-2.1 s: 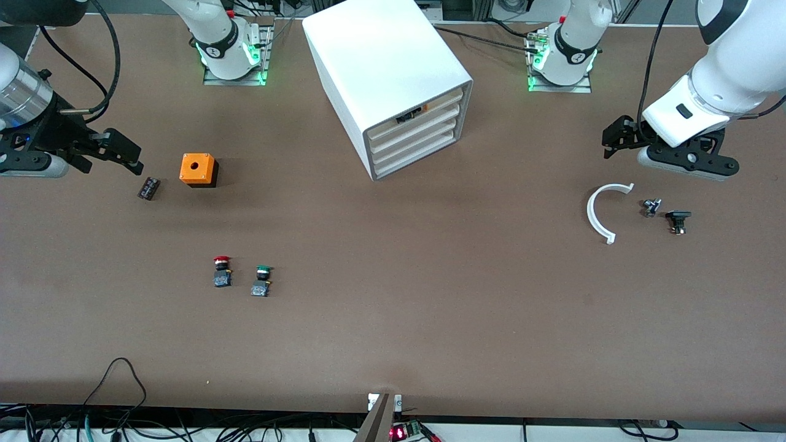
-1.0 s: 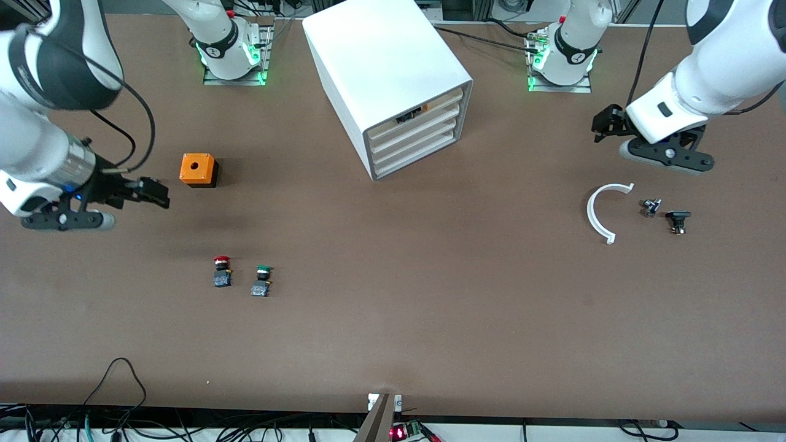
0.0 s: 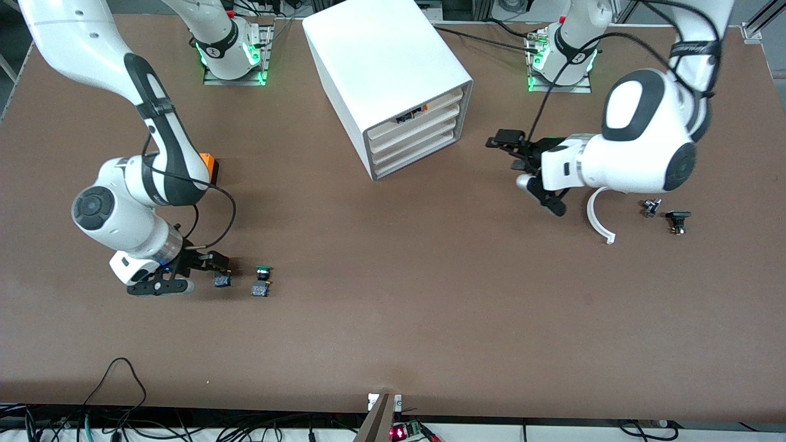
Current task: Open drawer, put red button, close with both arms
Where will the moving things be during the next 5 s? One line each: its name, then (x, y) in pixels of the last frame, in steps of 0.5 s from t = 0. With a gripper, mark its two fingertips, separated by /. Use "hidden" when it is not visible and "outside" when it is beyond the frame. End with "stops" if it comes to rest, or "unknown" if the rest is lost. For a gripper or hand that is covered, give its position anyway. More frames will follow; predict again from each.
red push button: (222, 271) (222, 271) (220, 270) (216, 268) (212, 265) (214, 258) (235, 249) (282, 236) (335, 219) (386, 201) (436, 183)
white drawer: (394, 93) (394, 93) (394, 93) (394, 93) (394, 93) (396, 96) (410, 117) (430, 148) (437, 160) stops
robot's left gripper: (490, 142)/(513, 163) (459, 140)/(472, 162) (447, 135)/(451, 152) (442, 125)/(443, 136) (434, 118)/(435, 126) (434, 120)/(435, 123) (451, 143)/(451, 146) (478, 183)/(478, 186) (488, 187)/(490, 197) (513, 178)/(525, 196) (539, 166)/(570, 183)
robot's right gripper: (188, 273)/(223, 271) (203, 280)/(235, 278) (210, 281)/(232, 280) (214, 282)/(227, 281) (205, 278)/(219, 277) (203, 267)/(217, 270) (220, 257)/(234, 264) (268, 246)/(281, 256) (320, 229)/(332, 241) (374, 206)/(385, 219) (417, 189)/(425, 202)

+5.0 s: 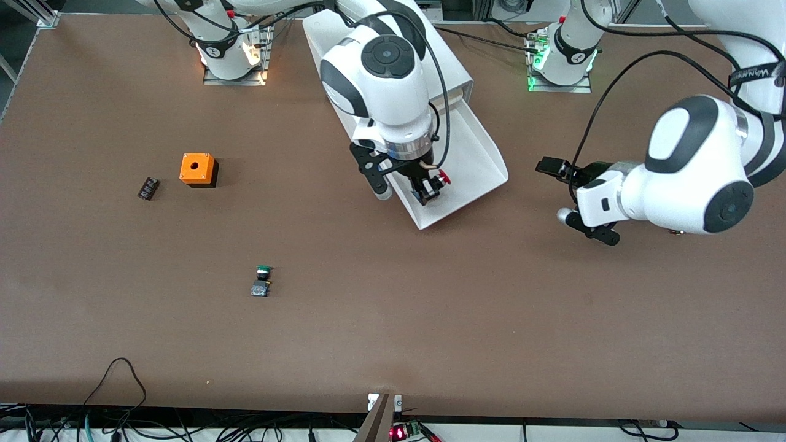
red push button: (436, 183) (449, 191) (454, 195) (454, 196) (453, 197) hidden hidden hidden hidden hidden (409, 128)
white drawer: (437, 160) (437, 160) (437, 160) (437, 160) (437, 160) (436, 158) (423, 139) (405, 110) (399, 101) (397, 97) (395, 94)
robot's left gripper: (539, 167)/(569, 183) (567, 177)/(609, 191) (568, 201)/(611, 213) (545, 227)/(586, 231) (511, 245)/(548, 241) (467, 228)/(500, 219) (434, 197)/(466, 188) (417, 167)/(448, 159) (408, 149)/(440, 141) (405, 144)/(437, 136) (424, 161)/(457, 152)
robot's right gripper: (417, 189)/(425, 202) (436, 195)/(443, 207) (443, 192)/(448, 205) (438, 186)/(451, 215) (413, 204)/(433, 233) (331, 232)/(362, 256) (259, 263)/(297, 277) (191, 275)/(230, 281) (139, 255)/(179, 260) (118, 223)/(160, 225) (98, 182)/(142, 184)

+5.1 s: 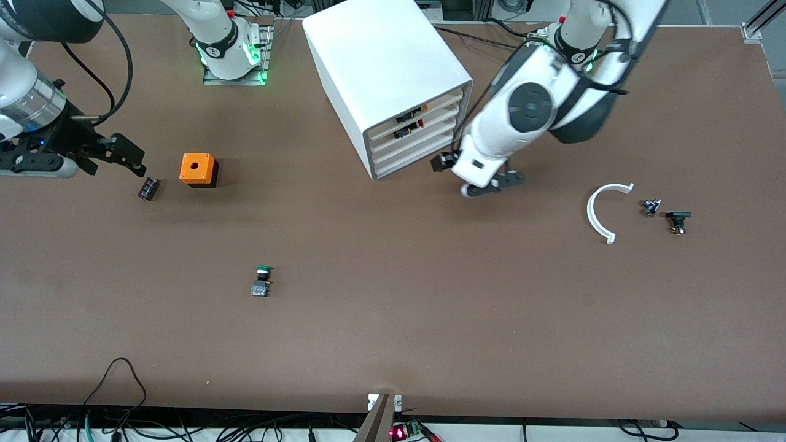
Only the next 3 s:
robot's left gripper: (438, 167)/(472, 157) (515, 180)/(553, 176) (573, 171)/(617, 174) (620, 154)/(669, 161) (616, 149)/(664, 156) (617, 148)/(664, 154) (620, 140)/(668, 149)

